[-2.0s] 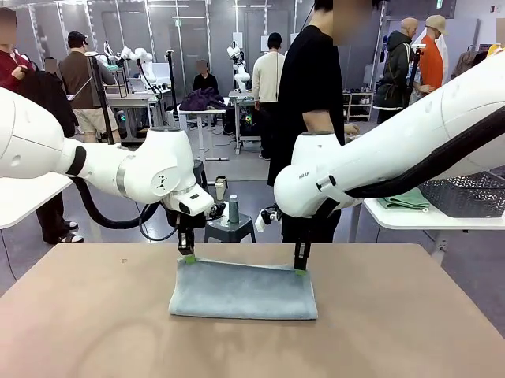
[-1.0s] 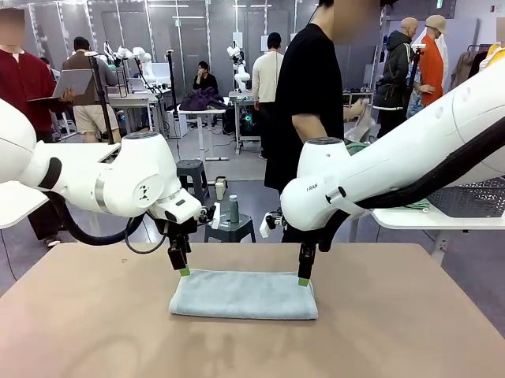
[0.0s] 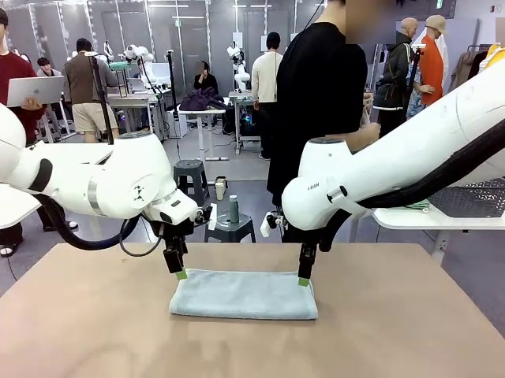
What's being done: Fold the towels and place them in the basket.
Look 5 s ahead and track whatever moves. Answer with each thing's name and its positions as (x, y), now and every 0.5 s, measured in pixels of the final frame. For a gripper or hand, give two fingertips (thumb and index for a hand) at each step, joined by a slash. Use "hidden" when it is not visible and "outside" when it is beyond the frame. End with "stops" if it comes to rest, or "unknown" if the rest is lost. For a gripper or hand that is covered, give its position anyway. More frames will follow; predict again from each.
light blue towel: (243, 295) (243, 295) (243, 295) (243, 295) (243, 295) (243, 295) (243, 295) (246, 295) (248, 294) (251, 294) (277, 285)
light gray towel: (366, 120) hidden hidden (392, 109) hidden (353, 158) (355, 160) hidden hidden hidden hidden
hand on the left: (374, 124)/(380, 128) outside outside (417, 91)/(424, 97) outside (379, 150)/(382, 156) outside outside outside (366, 139)/(367, 147) outside
hand on the right: (368, 94)/(372, 98) outside outside (383, 84)/(388, 89) outside outside outside outside outside (364, 130)/(367, 136) outside
robot's left gripper: (184, 276)/(186, 253) (150, 299)/(152, 273) (103, 320)/(104, 292) stops
robot's right gripper: (308, 262)/(303, 285) (309, 261)/(287, 273) (310, 271)/(280, 275) (310, 271)/(280, 275) (312, 288)/(280, 287) (318, 288)/(285, 287) (319, 291)/(286, 289) (301, 295)/(300, 295) (302, 293)/(295, 292) (302, 288)/(300, 288) (325, 255)/(322, 256)

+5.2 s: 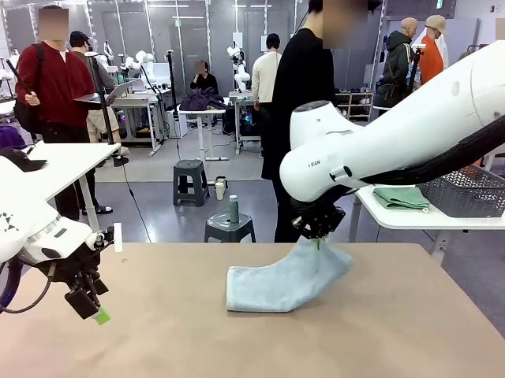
light blue towel: (288, 280) (270, 285) (265, 285) (261, 285) stops
light gray towel: hidden hidden hidden (391, 191) (395, 192) (400, 192) stops
hand on the left: outside outside outside outside outside (299, 203)/(304, 212) (336, 204)/(333, 212) (335, 213)/(330, 226) (331, 220)/(327, 232) outside outside
robot's right gripper: (319, 246)/(317, 247) (283, 251)/(281, 252) (264, 262)/(261, 263) (259, 263)/(241, 264) (261, 260)/(237, 261) (265, 255)/(232, 255) (264, 256)/(231, 256) (264, 256)/(231, 256) (264, 250)/(231, 249) (310, 258)/(276, 248) (301, 284)/(275, 267)

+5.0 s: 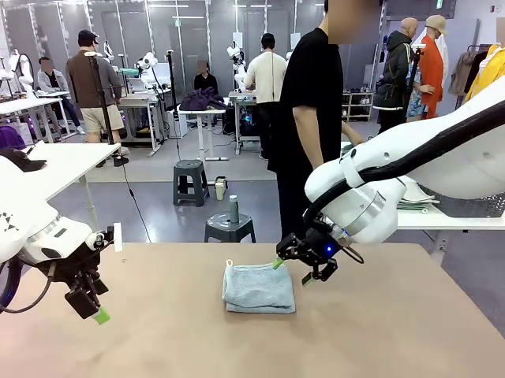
light blue towel: (259, 288) (259, 288) (256, 288) (248, 288) (245, 287) (245, 287) (259, 286) (322, 285) (369, 288) (387, 290) (387, 290)
green towel: (357, 148) (361, 130) (344, 132) (288, 159) (275, 168) (286, 158) (239, 167) (227, 169) (237, 175) (240, 191) (239, 207)
hand on the left: outside outside (328, 159)/(329, 168) (283, 159)/(285, 168) (264, 154)/(265, 162) (286, 148)/(287, 169) (241, 142)/(245, 164) (227, 140)/(228, 160) (239, 139)/(236, 161) (240, 154)/(241, 173) (226, 175)/(225, 187)
hand on the right: (361, 143)/(366, 146) (367, 114)/(370, 121) (349, 112)/(353, 118) (292, 137)/(292, 146) (281, 146)/(279, 157) (288, 150)/(290, 161) (245, 144)/(247, 161) (226, 142)/(226, 156) (236, 146)/(231, 160) (248, 155)/(244, 165) (256, 175)/(255, 184)
robot's right gripper: (301, 284)/(275, 267) (291, 290)/(267, 271) (275, 288)/(266, 281) (270, 286)/(270, 286) (269, 288)/(268, 287) (270, 288)/(268, 287) (280, 283)/(279, 282) (347, 278)/(345, 277) (400, 290)/(398, 290) (420, 293)/(403, 285) (431, 275)/(408, 267)

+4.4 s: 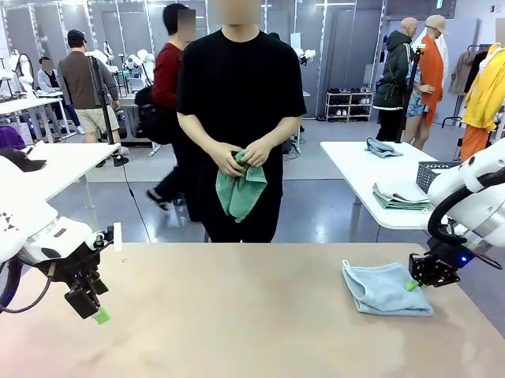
green towel: (241, 187) (239, 204) (239, 217) (241, 222) (243, 226) (245, 231) (237, 224) (220, 186) (219, 268) (219, 317) (219, 318)
hand on the left: (242, 150)/(244, 170) (229, 171)/(228, 185) (219, 188)/(216, 197) (219, 193)/(217, 201) (220, 198)/(217, 206) (218, 205)/(216, 213) (197, 196)/(198, 207) (150, 131)/(156, 145) (161, 209)/(165, 225) (180, 251)/(181, 267) (210, 242)/(209, 252)
hand on the right: (246, 150)/(241, 161) (254, 171)/(252, 180) (262, 188)/(263, 197) (268, 194)/(269, 202) (275, 199)/(276, 207) (279, 205)/(280, 213) (276, 192)/(276, 201) (280, 126)/(280, 137) (278, 206)/(279, 220) (278, 242)/(279, 256) (279, 211)/(281, 223)
robot's left gripper: (105, 320)/(106, 293) (105, 320)/(106, 293) (105, 320)/(106, 293) (105, 320)/(106, 293) (105, 320)/(106, 293) (105, 320)/(106, 293) (95, 307)/(97, 281) (73, 284)/(76, 259) stops
robot's right gripper: (417, 293)/(404, 287) (426, 281)/(407, 274) (434, 265)/(404, 258) (427, 267)/(397, 262) (429, 267)/(400, 262) (429, 267)/(399, 262) (416, 232)/(392, 239) (401, 232)/(387, 259) stops

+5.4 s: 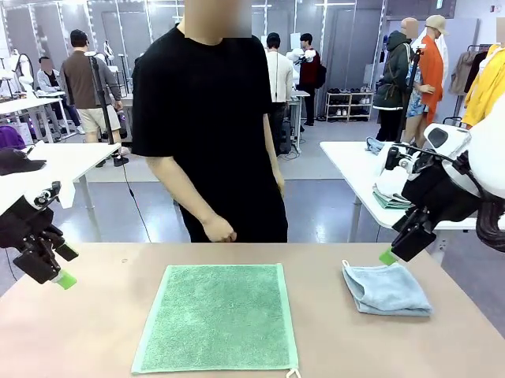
blue-gray towel: (383, 147) hidden hidden (383, 147) (383, 147) (382, 148) (373, 145) (355, 144) (353, 150) (358, 152) (379, 144)
hand on the left: (234, 234)/(231, 240) (230, 235)/(226, 244) outside outside outside outside (352, 154)/(350, 164) (367, 124)/(368, 135) (368, 120)/(372, 131) (372, 132)/(373, 143) (387, 120)/(390, 130)
hand on the right: (281, 186)/(282, 197) (294, 180)/(294, 192) outside outside outside (365, 130)/(370, 136) (366, 128)/(370, 132) (357, 117)/(362, 122) (357, 114)/(362, 118) outside outside
robot's left gripper: (72, 285)/(76, 258) (71, 292)/(90, 256) (106, 312)/(123, 275) (133, 342)/(141, 308) (134, 340)/(141, 306) (133, 345)/(140, 311) (126, 356)/(135, 320) (124, 363)/(135, 327) (128, 371)/(139, 335) outside/(143, 345) (143, 368)/(144, 362)
robot's right gripper: (395, 232)/(383, 260) (365, 244)/(370, 289) (314, 282)/(328, 332) (307, 303)/(311, 349) (306, 303)/(310, 349) (304, 316)/(307, 361) (294, 335)/outside (291, 343)/outside (294, 349)/outside (294, 354)/outside (294, 364)/outside

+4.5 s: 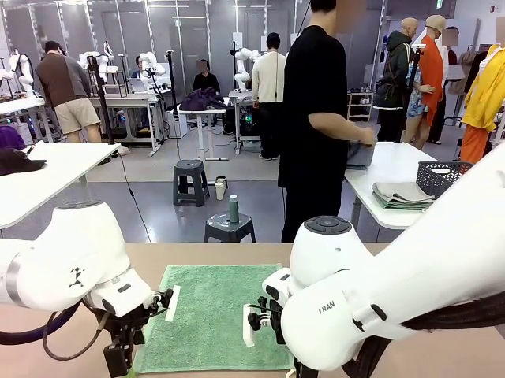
green towel: (219, 318) (219, 318) (219, 318) (219, 318) (219, 316) (219, 314) (220, 306) (221, 298) (224, 298) (224, 291) (224, 288)
blue-gray towel: (358, 152) (379, 144) (400, 136) (413, 133) (392, 147) (372, 162) hidden hidden hidden hidden hidden
hand on the left: (372, 132)/(373, 143) (387, 120)/(390, 130) (403, 109)/(407, 118) (413, 104)/(418, 112) (404, 125)/(405, 135) (394, 147)/(392, 158) outside outside outside outside outside
robot's left gripper: outside/(143, 345) (143, 368)/(144, 362) (145, 363)/(145, 359) (145, 363)/(146, 358) (150, 350)/(151, 345) (152, 346)/(153, 341) (151, 344)/(152, 340) (154, 305)/(155, 301) (173, 277)/(173, 274) (176, 263)/(175, 261) (167, 269)/(166, 267)
robot's right gripper: (294, 354)/outside (294, 364)/outside (291, 360)/outside (290, 365)/(291, 372) (290, 350)/(290, 357) (291, 345)/(291, 352) (290, 340)/(290, 347) (286, 294)/(286, 300) (278, 277)/(278, 281) (283, 266)/(282, 269) (282, 267)/(281, 270)

